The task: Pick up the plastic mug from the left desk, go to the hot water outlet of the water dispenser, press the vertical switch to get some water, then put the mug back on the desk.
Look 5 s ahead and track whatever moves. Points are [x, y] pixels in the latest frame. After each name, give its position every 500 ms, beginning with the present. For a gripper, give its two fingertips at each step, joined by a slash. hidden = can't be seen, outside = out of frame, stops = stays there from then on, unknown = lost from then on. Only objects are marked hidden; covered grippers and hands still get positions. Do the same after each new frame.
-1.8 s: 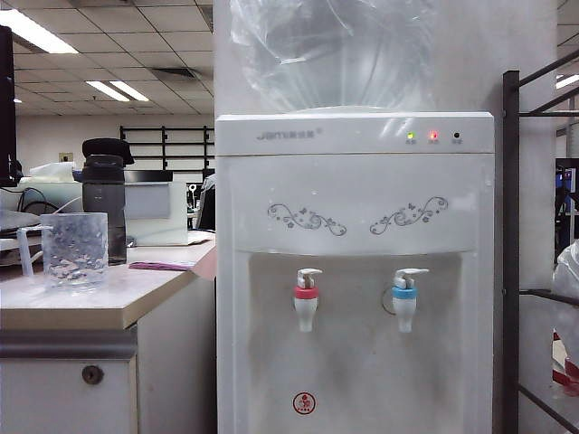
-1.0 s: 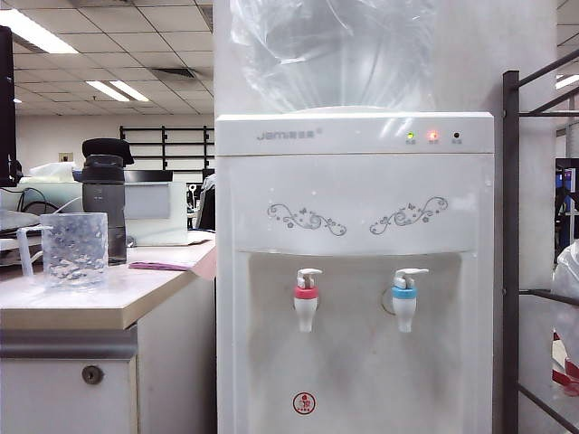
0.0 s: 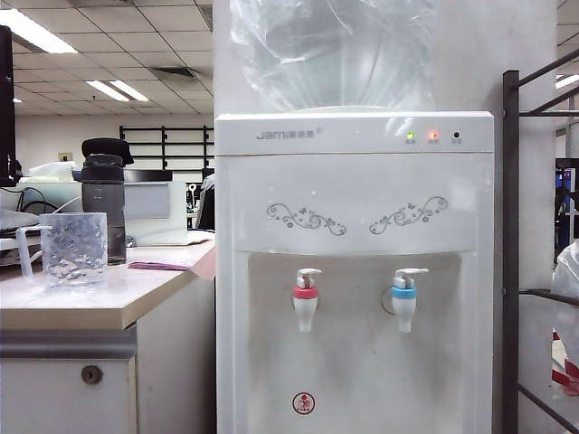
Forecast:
clear plastic mug: [70, 250] [70, 250] [69, 250] [53, 252] [48, 253] [49, 253] [47, 253] [43, 252] [46, 238] [50, 191] [139, 223]
robot's left gripper: outside outside/[33, 190] outside/[35, 239] outside/[4, 243] [16, 168]/[18, 168] outside/[14, 211] outside/[11, 255] outside/[4, 242] [7, 231]/[10, 231] [5, 184]/[8, 184] [94, 185]/[97, 185]
robot's right gripper: outside outside/[317, 27] outside/[315, 14] outside/[316, 22] outside/[370, 6] outside outside/[389, 13] outside/[387, 20] outside/[388, 21] outside outside

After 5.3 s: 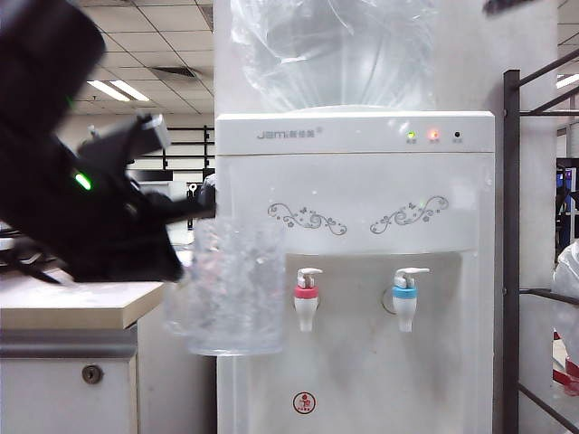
clear plastic mug: [232, 287] [259, 352] [275, 373] [289, 387] [295, 387] [293, 378] [299, 367] [304, 356] stops
robot's left gripper: [178, 274]/[182, 274] [204, 332]/[207, 331] [240, 360]/[243, 360] [246, 371]/[249, 370] [243, 372]/[246, 372] [241, 361]/[244, 361] [248, 349]/[251, 349] [253, 342]/[256, 341] stops
robot's right gripper: outside/[485, 13] [422, 25]/[468, 55] [386, 42]/[433, 70] [382, 46]/[428, 74] [376, 83]/[419, 105] [367, 132]/[411, 149] [361, 141]/[404, 158] [360, 166]/[375, 171] [337, 191]/[338, 191] [320, 241]/[321, 241] [307, 228]/[307, 228]

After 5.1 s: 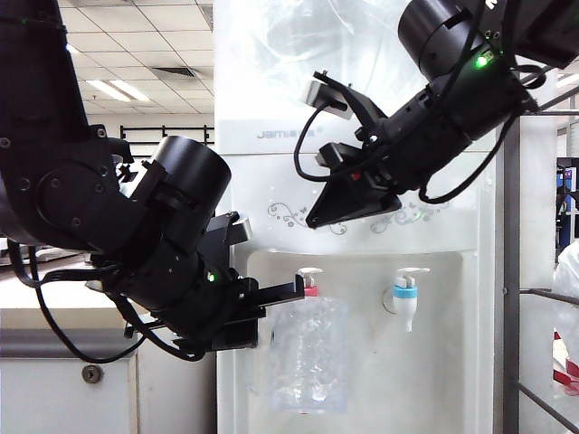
robot's right gripper: [306, 223]/[307, 223] [306, 251]/[307, 251] [305, 258]/[306, 258] [313, 263]/[314, 263] [311, 280]/[312, 280] [304, 284]/[304, 284] stops

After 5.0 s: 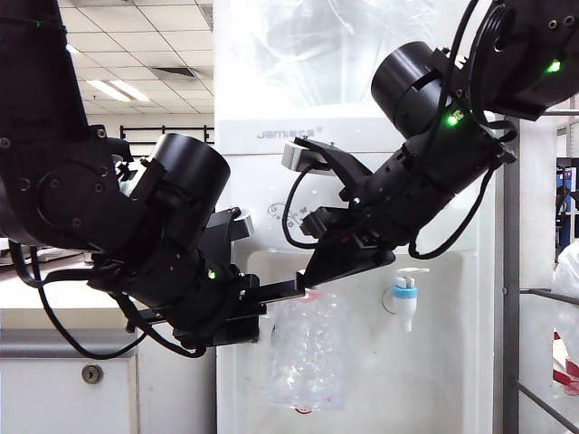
clear plastic mug: [303, 350] [303, 350] [303, 350] [303, 350] [303, 350] [303, 350] [303, 350] [304, 351] [306, 354] [310, 361] [341, 378]
robot's left gripper: [256, 335]/[260, 335] [257, 335]/[260, 334] [257, 335]/[260, 334] [256, 335]/[260, 334] [256, 335]/[260, 334] [256, 335]/[260, 334] [256, 335]/[260, 334] [257, 335]/[260, 334] [257, 334]/[260, 334] [262, 348]/[265, 348] [276, 360]/[279, 360]
robot's right gripper: [304, 286]/[305, 286] [304, 286]/[305, 286] [304, 286]/[305, 286] [304, 286]/[305, 286] [305, 287]/[305, 286] [305, 287]/[305, 287] [305, 288]/[306, 288] [310, 269]/[310, 269] [328, 141]/[329, 141] [366, 93]/[367, 93] [400, 59]/[401, 60]

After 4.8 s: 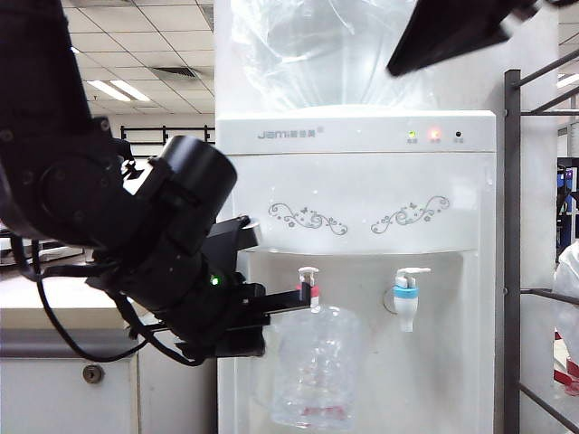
clear plastic mug: [312, 367] [392, 398] [407, 357] [390, 253] [346, 125] [188, 24] [71, 80] [86, 248] stops
robot's left gripper: [270, 354]/[273, 353] [323, 390]/[327, 390] [343, 338]/[347, 338] [331, 236]/[334, 236] [288, 117]/[291, 116] outside [39, 67]/[42, 67] [48, 224]/[51, 224] [28, 230]/[59, 226] [4, 203]/[16, 202] outside
robot's right gripper: [389, 71]/[390, 71] [413, 37]/[413, 37] [452, 3]/[453, 4] outside outside outside outside [397, 21]/[398, 21] [397, 22]/[398, 23] [405, 6]/[406, 6] outside

